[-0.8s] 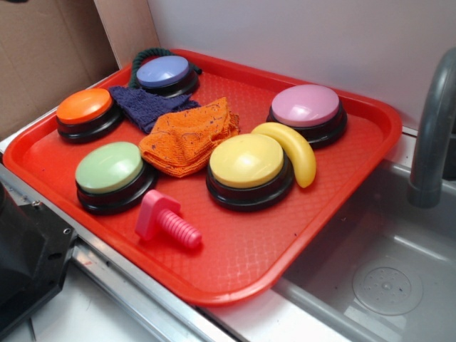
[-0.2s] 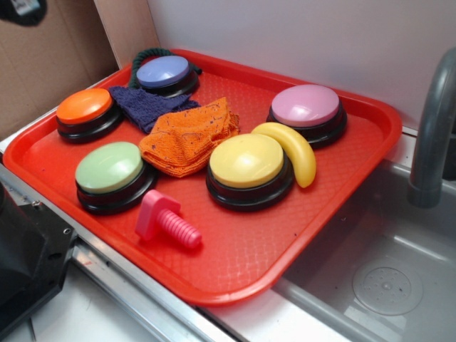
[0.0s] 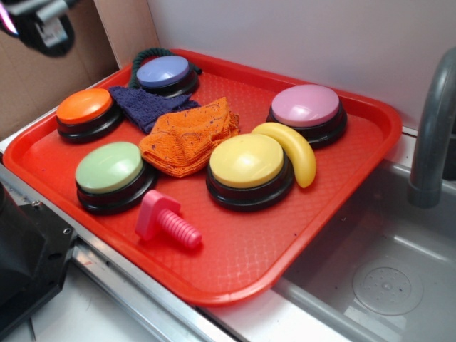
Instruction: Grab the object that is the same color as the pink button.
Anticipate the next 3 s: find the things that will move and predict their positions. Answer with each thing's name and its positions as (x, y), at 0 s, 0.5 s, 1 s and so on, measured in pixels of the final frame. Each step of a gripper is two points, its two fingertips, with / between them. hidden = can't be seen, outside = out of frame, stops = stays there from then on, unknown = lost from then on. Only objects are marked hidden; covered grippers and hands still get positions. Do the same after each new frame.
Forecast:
pink toy bolt: (167, 220) (167, 220) (167, 220) (167, 220) (169, 223) (176, 222) (178, 196)
robot's right gripper: (33, 40)/(63, 51) (115, 132)/(148, 151) (137, 184)/(173, 209) (147, 210)/(183, 239) (152, 222)/(184, 249) (161, 236)/(177, 251) (161, 219)/(178, 233)

